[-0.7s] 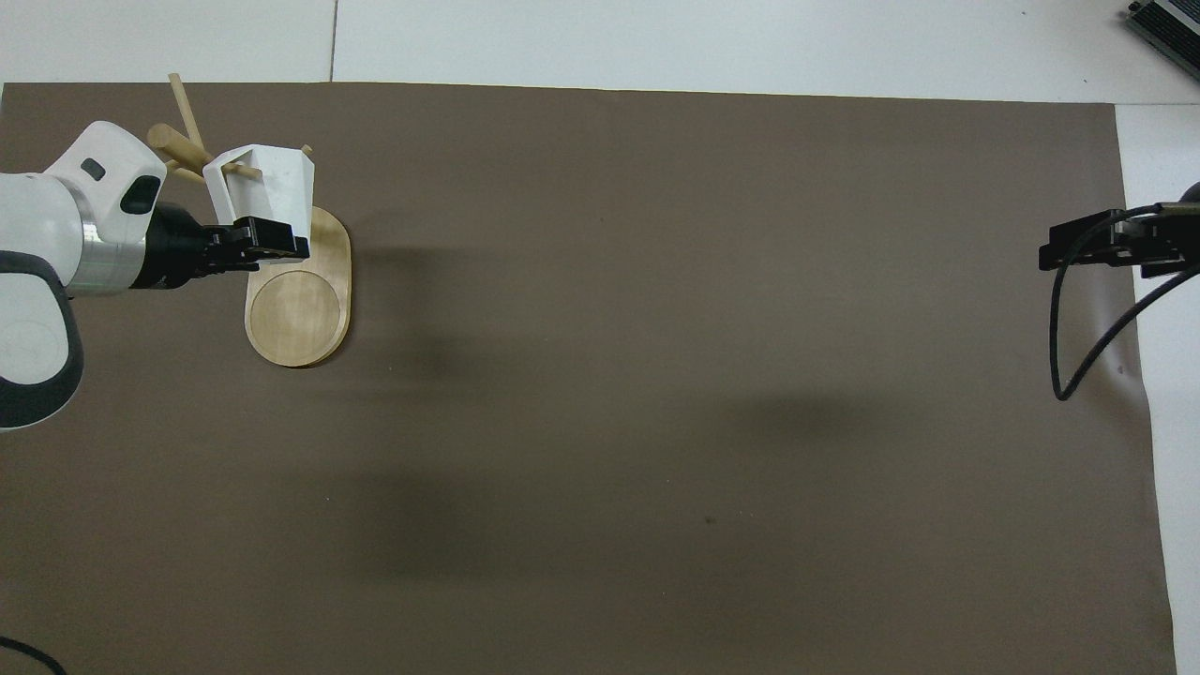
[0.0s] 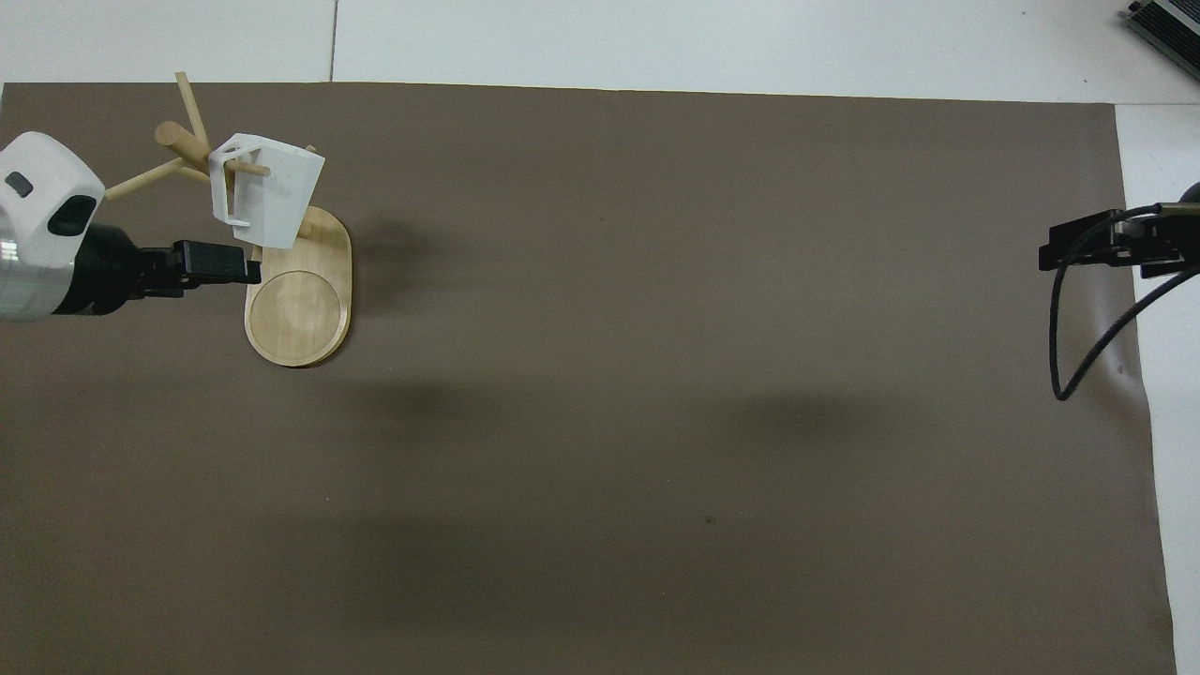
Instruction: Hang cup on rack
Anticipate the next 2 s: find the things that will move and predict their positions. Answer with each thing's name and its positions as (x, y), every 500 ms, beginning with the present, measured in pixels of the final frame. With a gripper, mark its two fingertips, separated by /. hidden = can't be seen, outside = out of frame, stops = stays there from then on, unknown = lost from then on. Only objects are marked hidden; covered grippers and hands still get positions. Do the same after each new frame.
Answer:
robot's left gripper: (254, 268)/(182, 282) (184, 307)/(94, 300) (121, 279)/(16, 267) (124, 288)/(21, 276) (140, 295)/(36, 281)

